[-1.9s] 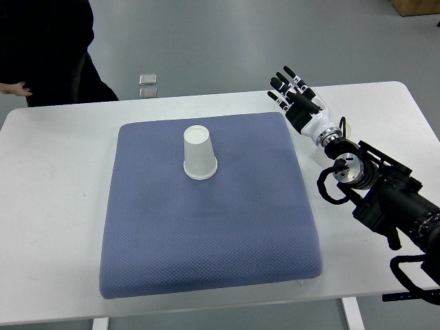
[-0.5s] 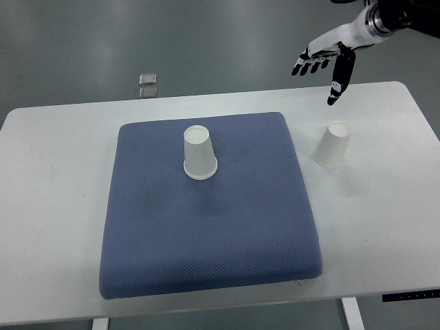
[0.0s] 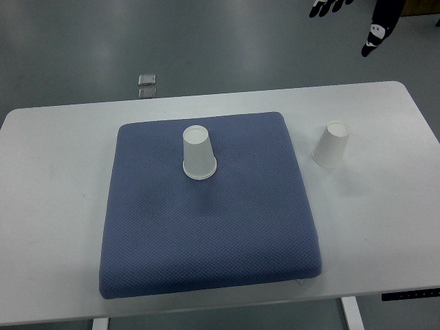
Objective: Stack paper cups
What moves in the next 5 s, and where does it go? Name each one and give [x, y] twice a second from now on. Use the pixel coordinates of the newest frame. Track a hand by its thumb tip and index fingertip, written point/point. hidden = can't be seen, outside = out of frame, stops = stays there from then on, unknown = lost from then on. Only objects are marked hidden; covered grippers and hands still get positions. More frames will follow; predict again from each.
white paper cup: [333, 145] [333, 145] [333, 145] [333, 145] [333, 145] [334, 136] [338, 114] [328, 71] [262, 68] [202, 78] [202, 92]
five-fingered robot hand: [364, 55]/[311, 16] [373, 85]/[332, 52] [351, 126]/[324, 96] [347, 136]/[324, 105] [344, 146]/[323, 115] [344, 142]/[326, 112] [348, 118]/[332, 90] [339, 74]/[322, 47] [275, 70]/[251, 44] [215, 80]/[186, 54] [215, 95]/[188, 69]

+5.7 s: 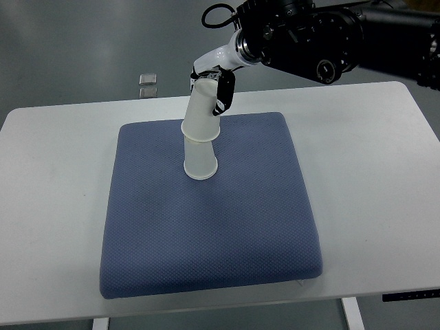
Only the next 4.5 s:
white paper cup: [202, 111] [206, 114] [206, 117] [202, 117] [200, 121] [203, 125] [203, 130] [199, 147] stops
five-fingered robot hand: [214, 114]/[191, 90] [218, 117]/[195, 93] [219, 120]/[196, 96] [215, 120]/[193, 96] [214, 125]/[192, 100] [218, 129]/[196, 104] [220, 128]/[196, 102] [220, 117]/[197, 90] [241, 97]/[227, 70] [262, 78]/[256, 50]

